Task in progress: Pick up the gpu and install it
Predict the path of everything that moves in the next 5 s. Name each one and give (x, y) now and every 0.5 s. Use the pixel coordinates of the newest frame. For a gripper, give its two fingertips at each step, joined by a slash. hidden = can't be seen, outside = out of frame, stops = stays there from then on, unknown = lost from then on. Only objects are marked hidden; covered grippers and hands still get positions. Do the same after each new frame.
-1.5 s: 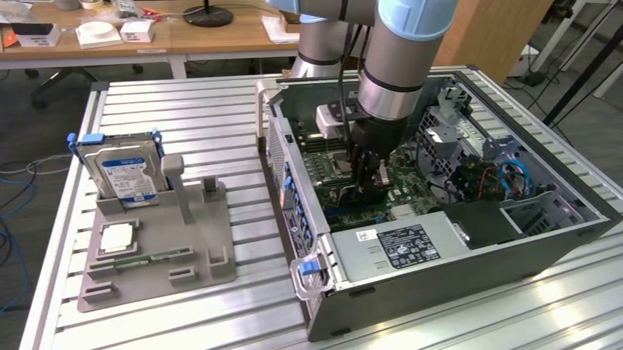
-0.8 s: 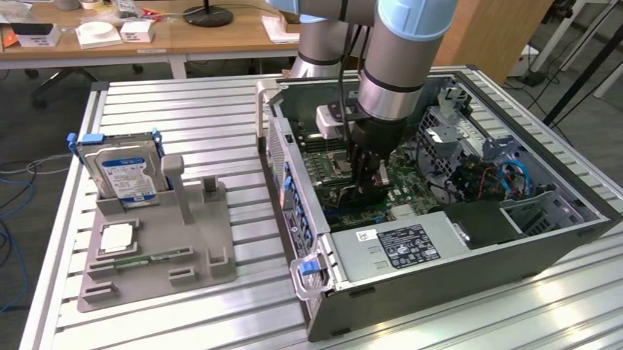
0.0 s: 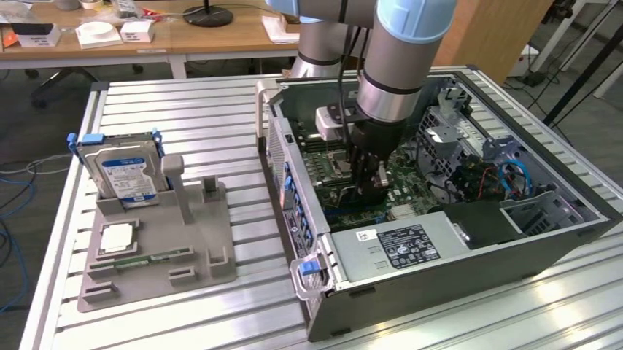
gripper: (353, 191)/(357, 199) (353, 192)/(356, 199) (353, 191)/(356, 199) (353, 186)/(358, 200) (354, 180)/(360, 194) (355, 181)/(360, 191) (357, 185)/(357, 187) stops

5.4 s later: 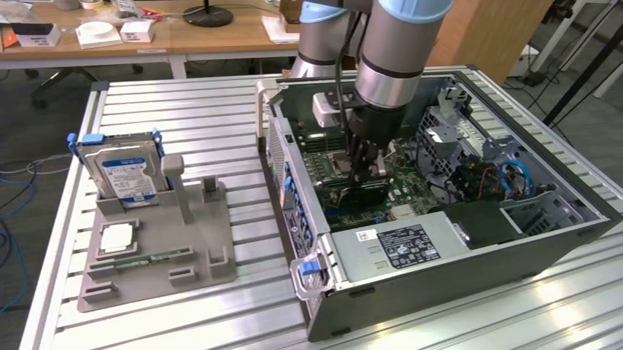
gripper: (354, 186)/(354, 186) (353, 189)/(353, 189) (353, 184)/(353, 184) (349, 184)/(349, 184) (344, 184)/(345, 184) (339, 184)/(339, 184) (334, 184)/(334, 184) (329, 183)/(329, 183) (323, 183)/(323, 183) (318, 183)/(318, 183) (314, 183)/(314, 183)

